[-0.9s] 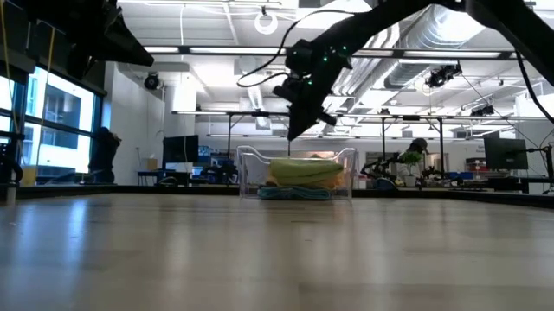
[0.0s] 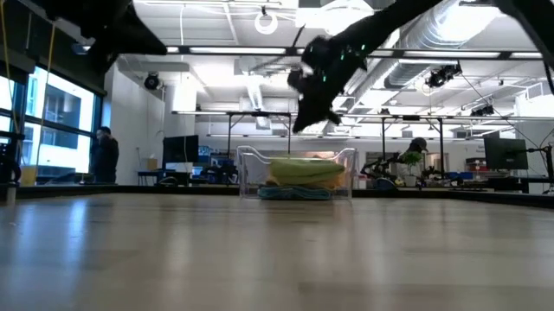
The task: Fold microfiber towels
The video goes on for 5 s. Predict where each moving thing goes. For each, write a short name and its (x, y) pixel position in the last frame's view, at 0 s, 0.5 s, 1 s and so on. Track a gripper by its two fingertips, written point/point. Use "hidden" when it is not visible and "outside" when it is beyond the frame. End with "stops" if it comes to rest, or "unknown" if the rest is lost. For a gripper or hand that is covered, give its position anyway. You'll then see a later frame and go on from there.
robot's left gripper: (166, 54)/(166, 54) (188, 29)/(188, 29) (188, 41)/(188, 41) (188, 43)/(188, 43) (180, 46)/(180, 46) (161, 54)/(161, 54) (149, 57)/(149, 57) (148, 64)/(148, 64) (148, 72)/(148, 72) stops
robot's right gripper: (294, 136)/(294, 136) (282, 68)/(282, 68) (343, 53)/(343, 53) (402, 28)/(402, 28) (425, 45)/(425, 45) (422, 62)/(422, 62) (423, 61)/(423, 61) (418, 87)/(418, 87) (418, 99)/(418, 99) stops

